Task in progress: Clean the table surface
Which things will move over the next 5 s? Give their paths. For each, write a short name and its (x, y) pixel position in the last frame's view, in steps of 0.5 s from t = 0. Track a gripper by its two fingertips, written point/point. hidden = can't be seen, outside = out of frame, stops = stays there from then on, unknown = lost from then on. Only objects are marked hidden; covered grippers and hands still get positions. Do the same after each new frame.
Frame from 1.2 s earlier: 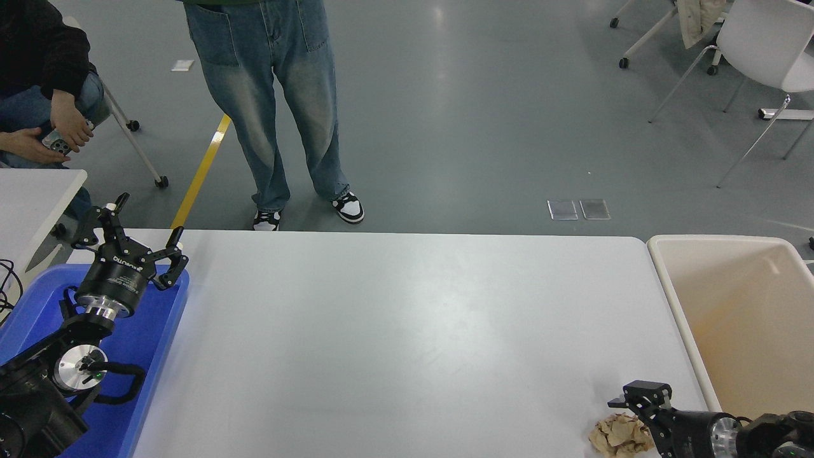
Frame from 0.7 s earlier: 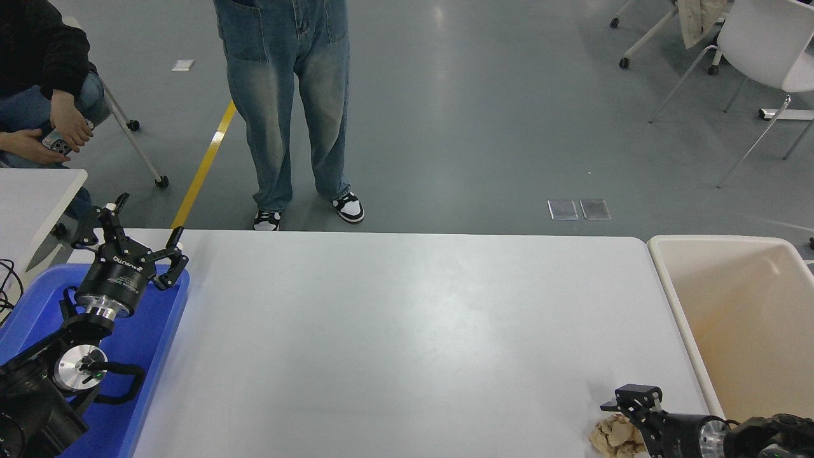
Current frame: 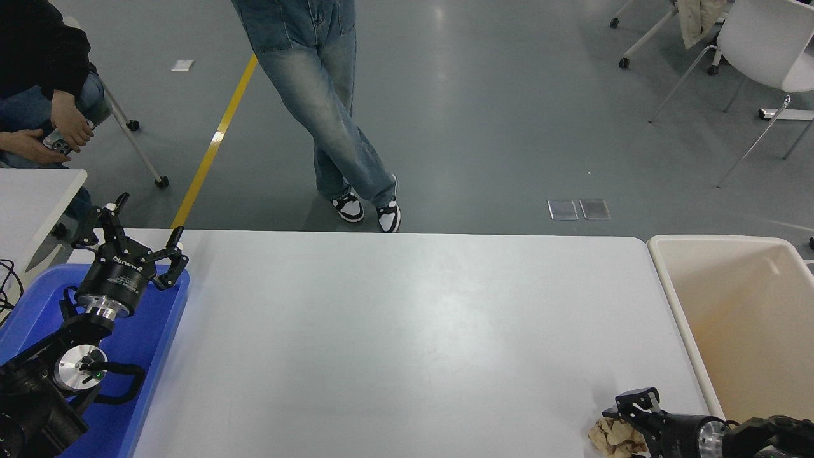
crumpled brown paper: (617, 438) (612, 438) (634, 421) (680, 379) (728, 318) (765, 292) (778, 317) (777, 332) (772, 328) hidden hidden
right gripper: (603, 413)/(631, 455) (610, 430)/(626, 447) (630, 413)/(646, 430) (676, 370)/(695, 388) (728, 310)/(745, 330) (768, 286)/(780, 305) (783, 313)/(789, 330) (785, 327)/(786, 341) (781, 323)/(781, 337) (787, 306)/(771, 340) (791, 300)/(768, 342)

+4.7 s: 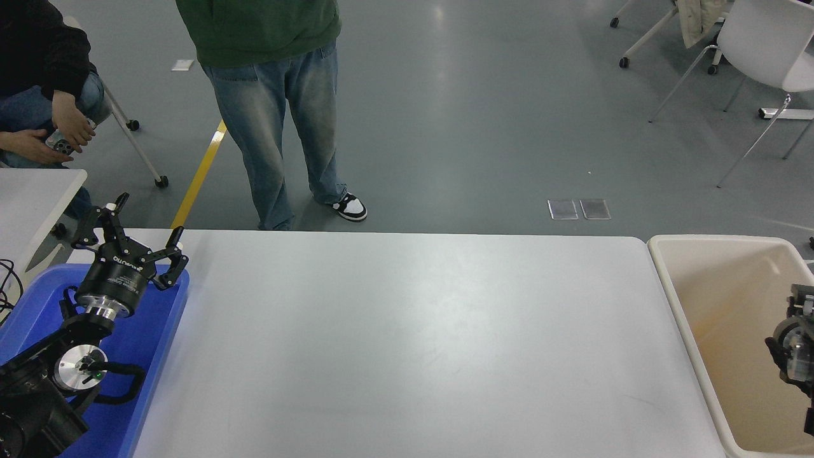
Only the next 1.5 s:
right gripper: (790, 299)/(767, 341) (791, 301)/(769, 343) (718, 250)/(684, 294) (708, 191)/(651, 229)

